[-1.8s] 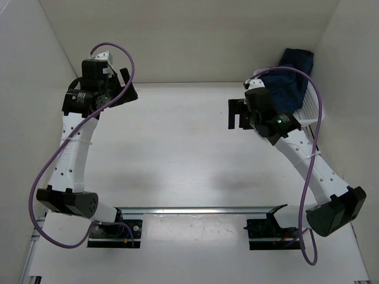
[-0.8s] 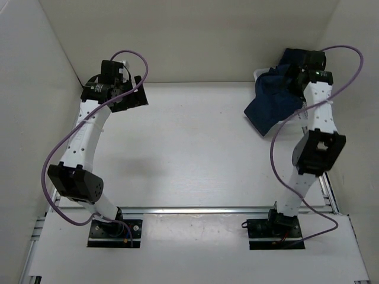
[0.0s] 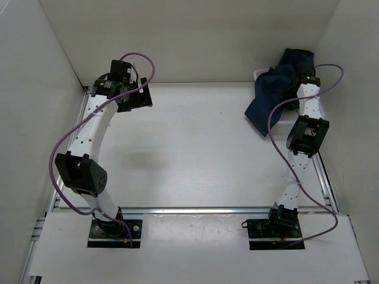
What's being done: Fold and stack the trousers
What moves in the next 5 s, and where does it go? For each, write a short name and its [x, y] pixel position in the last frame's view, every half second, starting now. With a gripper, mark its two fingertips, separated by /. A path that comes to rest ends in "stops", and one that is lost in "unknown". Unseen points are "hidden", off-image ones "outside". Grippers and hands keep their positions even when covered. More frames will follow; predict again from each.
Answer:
dark blue denim trousers: [280, 92] [252, 90] [223, 120] [216, 141] [216, 141] [215, 113] [226, 103] [227, 127] [212, 144] stops
robot's left gripper: [132, 109]/[151, 105] [133, 106]/[152, 101] [111, 109]/[128, 98] [153, 142]/[172, 140] [166, 159]/[179, 159] [161, 139]/[161, 139] [113, 83]/[113, 83] [120, 79]/[126, 76] [176, 132]/[177, 132] [214, 184]/[232, 193] [218, 189]/[218, 189]
robot's right gripper: [282, 103]/[282, 103] [292, 32]/[292, 32] [198, 95]/[215, 91] [265, 115]/[285, 124] [258, 129]/[268, 134] [251, 96]/[251, 96] [275, 69]/[275, 69] [251, 95]/[265, 99] [258, 136]/[269, 140] [258, 151]/[267, 164] [260, 156]/[260, 156]

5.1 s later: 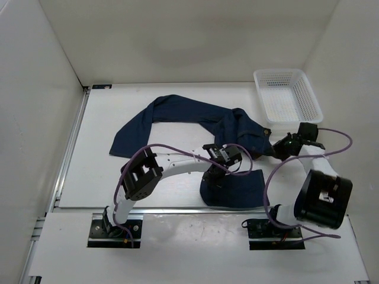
dark blue denim trousers: [208, 144] [206, 122] [203, 130] [200, 142] [200, 142] [200, 142] [198, 143] [197, 144] stops
robot's left gripper: [212, 187]/[212, 187] [161, 84]/[161, 84] [113, 102]/[135, 97] [127, 144]/[129, 143] [132, 167]/[146, 158] [138, 170]/[138, 170] [107, 110]/[117, 102] [116, 135]/[116, 135] [118, 181]/[133, 168] [123, 169]/[123, 169] [100, 121]/[101, 119]
robot's right gripper: [266, 150]/[266, 150] [287, 97]/[287, 97] [292, 121]/[292, 121] [288, 143]/[288, 143] [283, 139]/[283, 139] [281, 138]/[281, 138] [283, 137]/[283, 137] [283, 139]/[283, 139] [281, 139]/[281, 139] stops

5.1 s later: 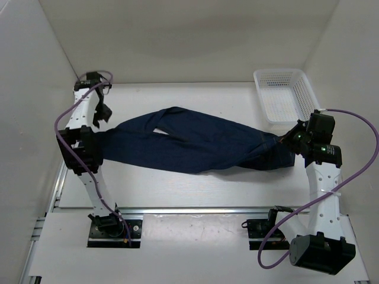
dark blue denim trousers: [193, 143] [192, 143] [192, 143] [192, 143] [190, 140] [188, 136] [195, 161] stops
robot's left gripper: [98, 128]/[106, 122] [92, 146]/[106, 133] [93, 156]/[103, 143] [95, 158]/[102, 149] [93, 137]/[93, 137] [77, 129]/[77, 129] [82, 140]/[90, 131] [129, 138]/[130, 138] [124, 148]/[137, 146] [126, 141]/[126, 141] [113, 106]/[113, 106]
robot's right gripper: [279, 139]/[279, 139] [279, 142]/[279, 142] [279, 144]/[279, 144] [278, 144]/[278, 144] [284, 139]/[284, 139] [298, 140]/[298, 140] [294, 155]/[301, 164] [243, 156]/[247, 159] [232, 178]/[236, 180] [232, 169]/[235, 171] [238, 167]/[241, 168]

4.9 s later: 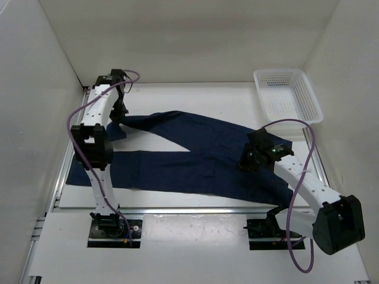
dark blue denim trousers: [194, 160] [193, 159] [192, 159] [192, 159] [192, 159] [192, 158] [192, 158] [190, 160] [189, 161] [189, 161] [186, 159]
robot's left gripper: [117, 124]/[117, 124] [97, 112]/[112, 103] [111, 111]/[111, 111] [151, 128]/[165, 125] [147, 136]/[161, 133] [155, 142]/[170, 142] [169, 175]/[184, 178] [165, 184]/[179, 187] [173, 133]/[187, 134] [190, 135]/[203, 135] [181, 143]/[194, 144]
robot's right gripper: [237, 167]/[239, 168] [241, 168]/[244, 169] [243, 164]/[243, 164] [258, 151]/[259, 152] [252, 156]/[258, 160] [256, 150]/[262, 154] [261, 144]/[266, 149] [249, 172]/[255, 175] [239, 195]/[244, 197] [249, 153]/[254, 156] [248, 152]/[252, 155]

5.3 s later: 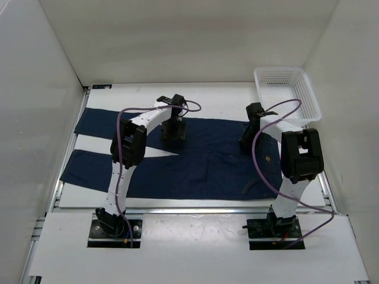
dark blue denim trousers: [182, 157] [182, 157] [180, 159] [179, 160] [179, 161] [179, 162] [182, 163] [186, 165] [187, 165] [187, 164] [189, 162]
robot's left gripper: [168, 147]/[181, 148] [200, 125]/[213, 126] [214, 148]/[226, 149] [211, 144]/[223, 143] [202, 138]/[214, 138] [171, 141]/[183, 140] [180, 134]/[192, 133] [183, 130]/[194, 129] [159, 143]/[171, 143] [164, 134]/[175, 134] [154, 131]/[167, 130]
robot's right gripper: [243, 147]/[248, 150] [247, 152]/[251, 155] [239, 184]/[243, 186] [232, 199]/[236, 201] [216, 173]/[220, 174] [202, 178]/[206, 178] [213, 184]/[216, 185] [222, 168]/[232, 170] [242, 154]/[246, 156] [246, 148]/[251, 150] [251, 135]/[261, 142]

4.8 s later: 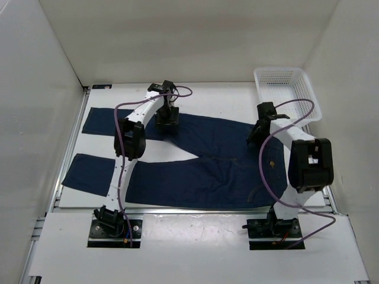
robot's left gripper: [163, 133]/[175, 132] [110, 148]/[120, 142] [111, 168]/[118, 162] [107, 142]/[115, 135] [73, 169]/[83, 156] [80, 171]/[84, 166] [89, 166]/[93, 162] [89, 172]/[100, 160] [90, 171]/[100, 160] [90, 168]/[96, 161] [86, 169]/[96, 160]
robot's right gripper: [249, 144]/[254, 147] [257, 144]/[267, 150] [257, 150]/[268, 155] [261, 150]/[272, 155] [260, 146]/[270, 151] [264, 142]/[275, 149] [266, 142]/[276, 149] stops

